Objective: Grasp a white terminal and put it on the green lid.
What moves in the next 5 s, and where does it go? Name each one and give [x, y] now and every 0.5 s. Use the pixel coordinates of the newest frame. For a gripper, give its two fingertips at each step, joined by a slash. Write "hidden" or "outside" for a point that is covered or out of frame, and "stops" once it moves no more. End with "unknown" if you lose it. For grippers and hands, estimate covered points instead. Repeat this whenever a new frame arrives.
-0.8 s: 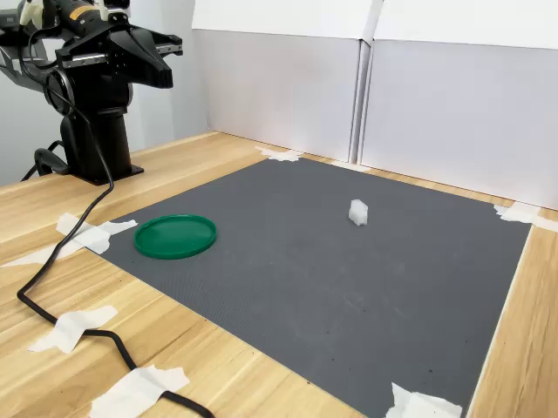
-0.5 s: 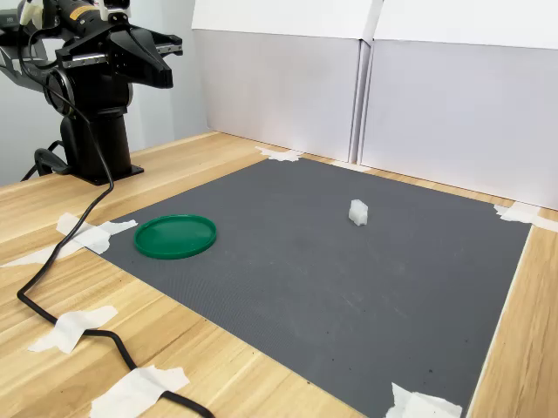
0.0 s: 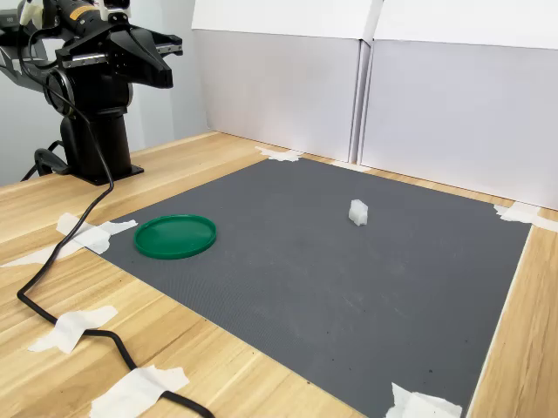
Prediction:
white terminal: [358, 212] [358, 212] [358, 212] [358, 212] [358, 212] [358, 212] [358, 212] [358, 212] [358, 212] [360, 213] [361, 194]
black gripper: [165, 85]/[170, 84] [183, 98]/[189, 96] [200, 110]/[207, 107] [218, 123]/[226, 119] [247, 151]/[255, 148] [310, 138]/[322, 124] [334, 176]/[353, 155] [342, 208]/[366, 184] [344, 225]/[365, 203] [352, 227]/[363, 215] [352, 206]/[363, 196]

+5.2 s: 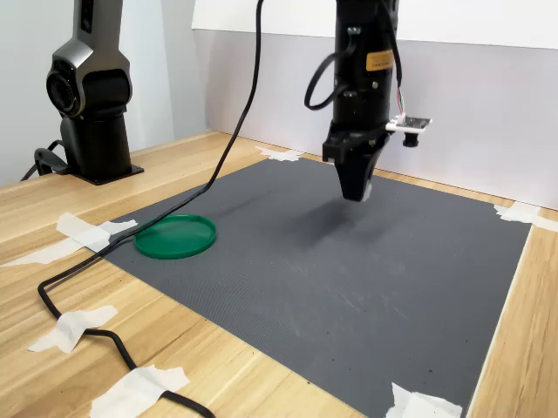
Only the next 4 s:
white terminal: [361, 188] [274, 155] [192, 157] [172, 195] [181, 213] [178, 226] stops
black gripper: [352, 199]/[363, 189] [267, 168]/[277, 160] [184, 170]/[197, 164] [164, 207]/[179, 200] [171, 225]/[187, 216] [161, 234]/[187, 219] [158, 190]/[178, 179] [155, 143]/[169, 136] [153, 95]/[159, 93]

